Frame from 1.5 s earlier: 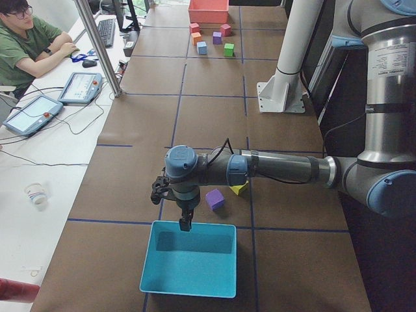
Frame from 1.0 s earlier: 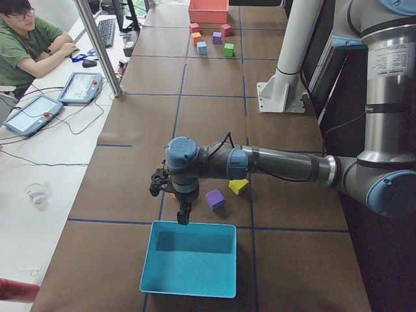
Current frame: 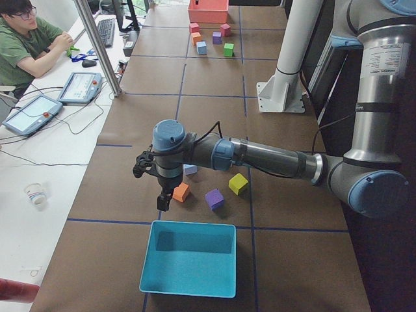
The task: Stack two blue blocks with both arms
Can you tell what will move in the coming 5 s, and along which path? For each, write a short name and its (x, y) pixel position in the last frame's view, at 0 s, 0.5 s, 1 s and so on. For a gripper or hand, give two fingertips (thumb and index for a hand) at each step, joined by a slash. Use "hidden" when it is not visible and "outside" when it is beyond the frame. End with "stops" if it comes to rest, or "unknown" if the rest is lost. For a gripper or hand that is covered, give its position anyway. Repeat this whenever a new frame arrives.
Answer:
light blue block: (202, 48) (202, 48) (202, 48) (202, 48) (199, 51) (197, 54) (195, 57) (195, 66) (195, 77) (196, 87) (196, 91)
hand on the left: (66, 34)/(73, 41) (51, 31)/(54, 33) (36, 27)/(35, 25) (20, 23)/(16, 16) (19, 23)/(14, 15) (19, 23)/(14, 15) (19, 23)/(14, 14) (33, 28)/(31, 23) (51, 35)/(52, 35) (68, 42)/(73, 46) (73, 45)/(79, 50)
hand on the right: (38, 57)/(35, 61) (37, 58)/(36, 63) (37, 59)/(36, 64) (37, 60)/(36, 66) (37, 60)/(36, 66) (37, 60)/(36, 66) (37, 60)/(36, 66) (37, 46)/(35, 49) (37, 30)/(33, 28) (38, 13)/(32, 8) (39, 7)/(33, 2)
robot's right gripper: (198, 6)/(196, 1) (195, 17)/(193, 12) (197, 36)/(196, 30) (201, 46)/(199, 40) (202, 51)/(200, 45) (203, 53)/(202, 48) (196, 57)/(196, 53) (192, 76)/(193, 71) (195, 92)/(196, 87) stops

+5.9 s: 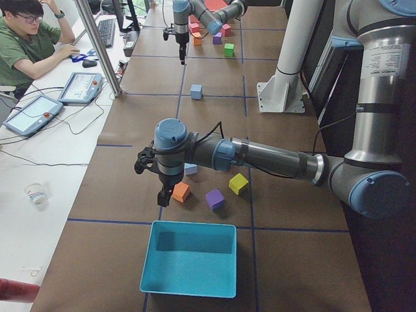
light blue block: (190, 165) (190, 165) (190, 165) (190, 165) (190, 165) (190, 165) (189, 166) (188, 154) (187, 131) (186, 107) (186, 92)
hand on the right: (43, 5)/(36, 1) (41, 12)/(35, 8) (38, 16)/(32, 11) (38, 17)/(31, 12) (38, 18)/(32, 13) (38, 20)/(32, 15) (38, 20)/(32, 16) (37, 21)/(32, 18) (37, 20)/(32, 21) (37, 20)/(31, 24) (36, 20)/(31, 26)
robot's left gripper: (166, 204)/(176, 183) (169, 192)/(178, 172) (178, 174)/(178, 156) (186, 169)/(183, 153) (184, 169)/(180, 154) (186, 169)/(183, 155) (190, 173)/(187, 159) (193, 174)/(191, 161) (189, 159)/(189, 150) (185, 121)/(185, 113) (191, 91)/(192, 83)
robot's right gripper: (183, 64)/(184, 56) (185, 26)/(182, 20) (199, 4)/outside outside stops

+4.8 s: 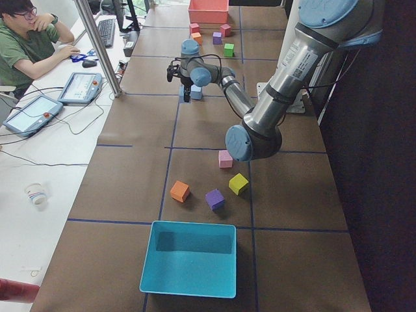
light blue block: (185, 94) (188, 88) (190, 83) (194, 82) stops
robot's left gripper: (187, 101)/(188, 93) (191, 84)/(192, 78) (191, 87)/(193, 81) (195, 89)/(197, 83) (197, 89)/(199, 83) (198, 89)/(200, 83) (197, 87)/(200, 78) (194, 81)/(196, 71) (178, 111)/(184, 100) (163, 164)/(171, 147) (178, 203)/(184, 182)

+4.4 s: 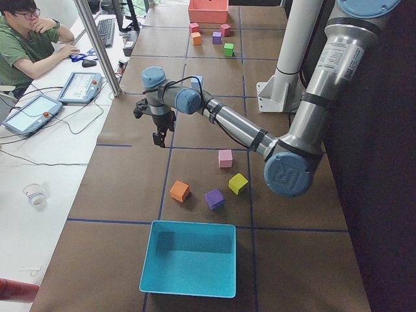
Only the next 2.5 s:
robot's left gripper: (164, 148)/(172, 133) (173, 195)/(179, 174) (190, 218)/(194, 196) (193, 225)/(196, 202) stops

